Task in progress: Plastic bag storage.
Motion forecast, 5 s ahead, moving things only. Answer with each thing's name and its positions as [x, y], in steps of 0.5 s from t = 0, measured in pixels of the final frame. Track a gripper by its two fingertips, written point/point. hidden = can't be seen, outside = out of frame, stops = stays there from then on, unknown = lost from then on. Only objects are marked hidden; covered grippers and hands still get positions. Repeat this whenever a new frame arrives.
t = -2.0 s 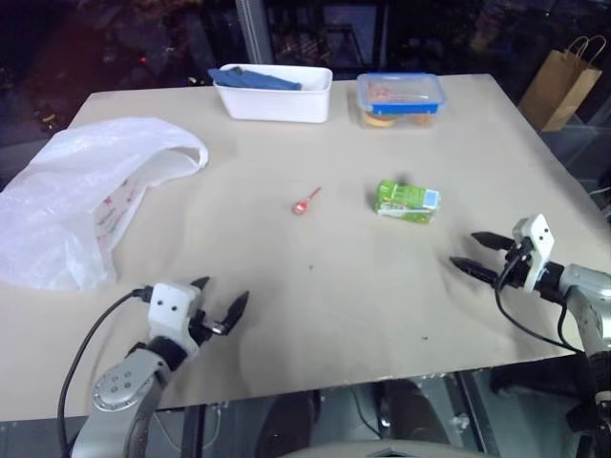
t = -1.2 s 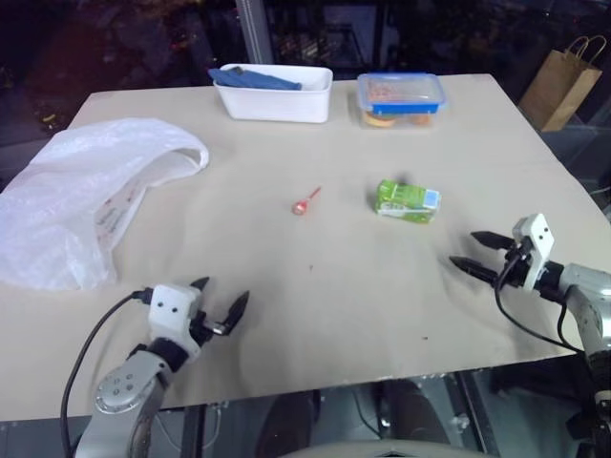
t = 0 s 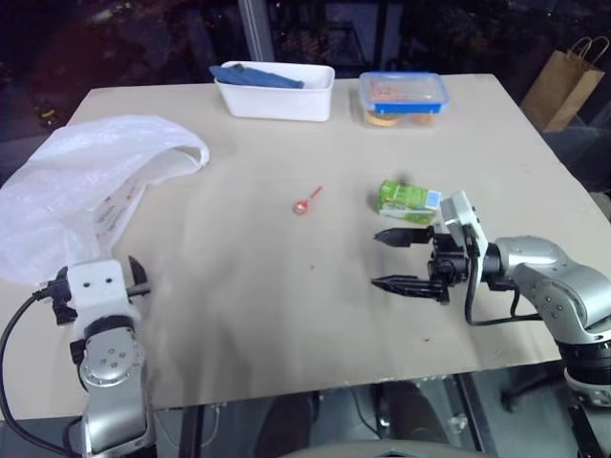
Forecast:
white plastic bag: [88, 195] [88, 193] [136, 193] [163, 206] [177, 216] [175, 217] [175, 219] [170, 219] [170, 231] [170, 239] [170, 240]
green juice carton: [410, 202] [410, 202] [410, 202] [406, 200] [399, 198] [267, 215] [194, 186] [255, 228] [267, 238] [274, 242] [273, 242]
left gripper: [68, 263]/[129, 256] [95, 256]/[103, 255] [212, 188]/[219, 186] [209, 212]/[214, 212] [185, 235]/[190, 237] [200, 246]/[205, 248] [225, 252]/[230, 255] [186, 229]/[191, 232] [155, 223]/[160, 225] [140, 219]/[145, 221] [140, 221]/[145, 222]
right gripper: [373, 237]/[370, 281] [372, 229]/[365, 273] [360, 161]/[341, 202] [390, 178]/[378, 209] [405, 187]/[396, 211] [281, 200]/[275, 227] [200, 176]/[194, 205] [235, 192]/[227, 230] [269, 213]/[262, 249] [288, 225]/[283, 259] [287, 226]/[283, 262]

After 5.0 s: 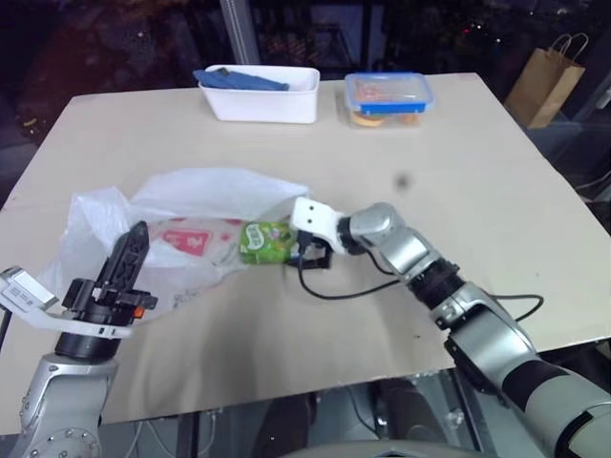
white plastic bag: [170, 240] [170, 240] [171, 239] [172, 237] [172, 225] [151, 232] [153, 232] [156, 232] stops
green juice carton: [273, 242] [262, 241] [249, 241] [231, 236] [219, 229] [221, 222] stops
red lollipop: hidden hidden hidden hidden [299, 202] [295, 204] [298, 217] [300, 231] [282, 237] [270, 220] [259, 203]
left gripper: [140, 221]/[145, 222] [147, 222]/[152, 224] [156, 224]/[160, 226] [176, 237]/[180, 239] [171, 231]/[176, 234] [93, 192]/[97, 193] [96, 195]/[101, 195] [100, 197]/[105, 198] [110, 205]/[115, 206] [113, 202]/[117, 203] [115, 200]/[120, 201]
right gripper: [287, 226]/[283, 262] [280, 228]/[275, 260] [271, 231]/[266, 258] [257, 230]/[252, 250] [233, 207]/[224, 244] [297, 203]/[288, 238] [296, 216]/[289, 243] [295, 228]/[290, 249] [273, 234]/[269, 249] [281, 213]/[273, 238] [288, 192]/[277, 228]

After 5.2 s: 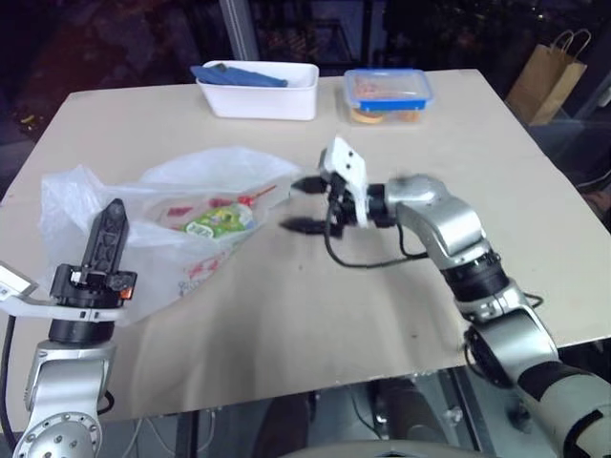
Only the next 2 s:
white plastic bag: [160, 231] [161, 228] [183, 199] [233, 141] [275, 100]
green juice carton: [220, 223] [223, 223] [238, 216] [258, 209] hidden
red lollipop: [254, 197] [255, 196] [262, 191] [271, 186] hidden
left gripper: [116, 198]/[121, 199] [115, 193]/[120, 194] [128, 156]/[133, 157] [128, 72]/[133, 73] [108, 11]/[115, 14]
right gripper: [291, 184]/[279, 223] [297, 164]/[291, 173] [310, 126]/[308, 130] [374, 56]/[371, 59] [446, 0]/[443, 0]

